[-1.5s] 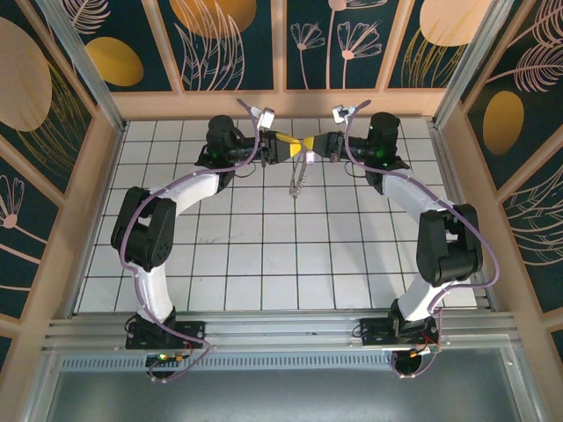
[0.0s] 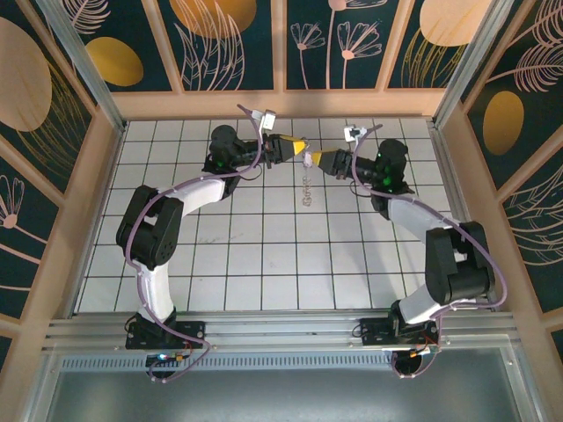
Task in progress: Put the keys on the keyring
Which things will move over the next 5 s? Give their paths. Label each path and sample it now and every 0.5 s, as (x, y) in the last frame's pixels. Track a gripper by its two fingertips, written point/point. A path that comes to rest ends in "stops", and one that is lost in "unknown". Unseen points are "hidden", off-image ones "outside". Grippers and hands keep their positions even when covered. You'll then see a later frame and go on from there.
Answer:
large metal keyring with small rings: (307, 172) (303, 171) (300, 169) (299, 169) (299, 166) (295, 160) (292, 159) (295, 164) (299, 167) stops
key with pink tag: (308, 159) (307, 159) (307, 158) (307, 156) (304, 153) (297, 156) (294, 156) (297, 157) (303, 158) stops
robot's right gripper: (313, 155)/(315, 154) (320, 151)/(324, 149) (309, 158)/(312, 155) (305, 159)/(308, 157) (303, 160)/(303, 160) (295, 164)/(295, 164) (292, 162)/(292, 162) (292, 162)/(292, 162) (305, 171)/(309, 169) (320, 152)/(324, 150) (311, 145)/(314, 144)

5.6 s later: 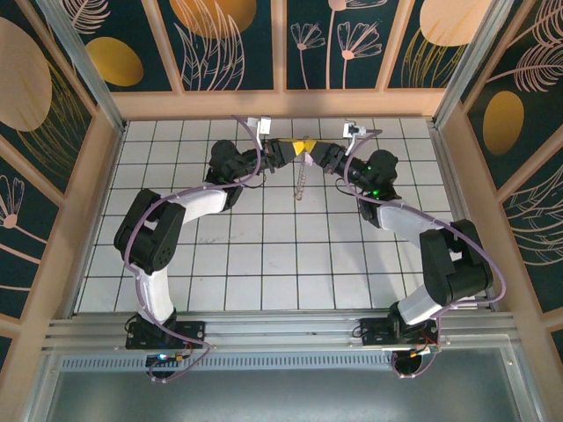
robot's left gripper: (303, 144)/(303, 144) (302, 142)/(302, 142) (290, 125)/(292, 128) (296, 130)/(298, 135) (298, 140)/(299, 144) (301, 143)/(302, 146) (304, 144)/(304, 145) stops
robot's right gripper: (307, 142)/(309, 142) (307, 139)/(307, 139) (316, 132)/(316, 132) (310, 141)/(310, 141) (310, 140)/(310, 140) (308, 141)/(308, 141) (307, 142)/(307, 142) (312, 143)/(314, 141) (319, 152)/(321, 149) (311, 155)/(312, 152) (311, 157)/(311, 157)

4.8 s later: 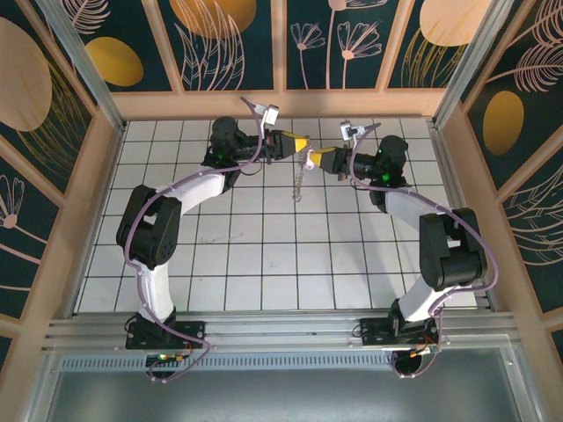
large metal keyring with small rings: (303, 170) (297, 168) (305, 171) (289, 171) (297, 171) (304, 174) (306, 173) (304, 175) (306, 174) (307, 171) (308, 169)
key with pink tag: (310, 161) (303, 165) (305, 166) (298, 165) (303, 162) (313, 160) (313, 160) (313, 161) (313, 161) (315, 159) (317, 156)
robot's right gripper: (312, 155)/(312, 155) (304, 161)/(304, 161) (306, 161)/(307, 160) (299, 160)/(299, 160) (308, 167)/(310, 164) (326, 159)/(330, 155) (316, 144)/(319, 142) (316, 141)/(318, 140) (315, 142)/(317, 141) (311, 143)/(311, 143) (316, 140)/(316, 139)

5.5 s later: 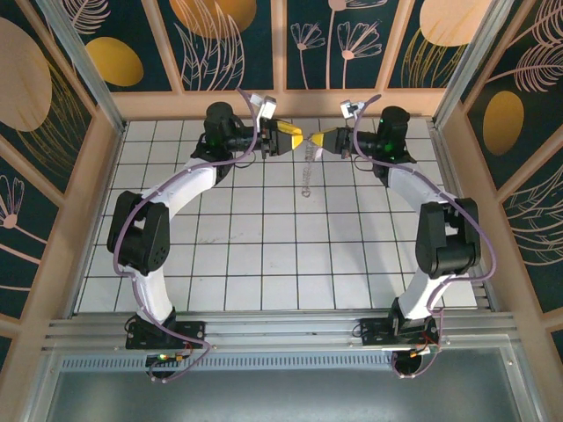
large metal keyring with small rings: (308, 166) (306, 167) (304, 167) (303, 168) (303, 168) (303, 167) (303, 166) (302, 164) (298, 162) (295, 162) (293, 162)
key with pink tag: (318, 153) (317, 153) (316, 153) (314, 153) (312, 151) (311, 150) (310, 150) (309, 152) (306, 156) (301, 159) (297, 157)
robot's left gripper: (300, 132)/(301, 137) (303, 140)/(304, 144) (305, 144)/(306, 147) (306, 144)/(306, 144) (307, 142)/(307, 142) (305, 141)/(305, 141) stops
robot's right gripper: (314, 137)/(314, 137) (310, 140)/(310, 140) (307, 139)/(307, 139) (307, 137)/(307, 137) (320, 136)/(322, 134) (326, 147)/(329, 143) (316, 147)/(318, 142) (310, 149)/(311, 148) (307, 154)/(307, 154) stops

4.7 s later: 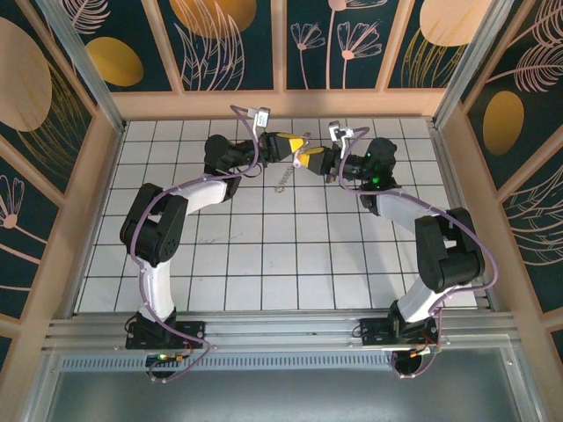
large metal keyring with small rings: (294, 163) (293, 162) (295, 162) (296, 163) (297, 163) (297, 163) (296, 163) (297, 163) (302, 161) (314, 156) (305, 166)
key with pink tag: (298, 159) (296, 156) (298, 155) (300, 154) (301, 153) (302, 153) (303, 153) (304, 153) (307, 151) (318, 147) (315, 153)
robot's left gripper: (302, 141)/(302, 141) (302, 138)/(302, 139) (301, 137)/(301, 137) (301, 137)/(301, 138) (301, 137)/(301, 137) (301, 137)/(301, 137) (301, 137)/(301, 137) (302, 138)/(302, 138) (302, 135)/(302, 137) (298, 123)/(299, 128) (302, 133)/(302, 137)
robot's right gripper: (300, 156)/(300, 156) (299, 153)/(299, 153) (299, 152)/(299, 152) (303, 158)/(305, 156) (316, 156)/(320, 152) (316, 137)/(321, 136) (310, 135)/(313, 134) (306, 134)/(307, 133) (311, 131)/(311, 131) (315, 129)/(315, 128) (312, 135)/(312, 135)

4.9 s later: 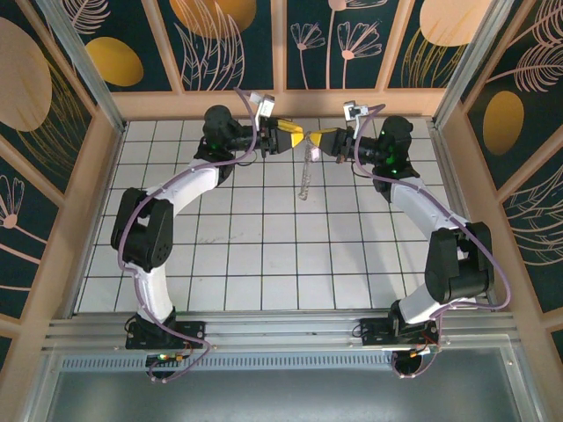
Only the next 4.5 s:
robot's left gripper: (301, 131)/(302, 135) (307, 136)/(307, 141) (309, 136)/(309, 140) (309, 136)/(309, 136) (309, 135)/(309, 135) (311, 138)/(311, 138) (311, 136)/(311, 136) stops
robot's right gripper: (312, 135)/(312, 135) (312, 134)/(312, 134) (312, 134)/(312, 134) (312, 137)/(314, 133) (321, 149)/(324, 143) (312, 153)/(314, 147) (306, 155)/(307, 155) (298, 155)/(298, 155) (304, 156)/(305, 156) (304, 152)/(304, 151)

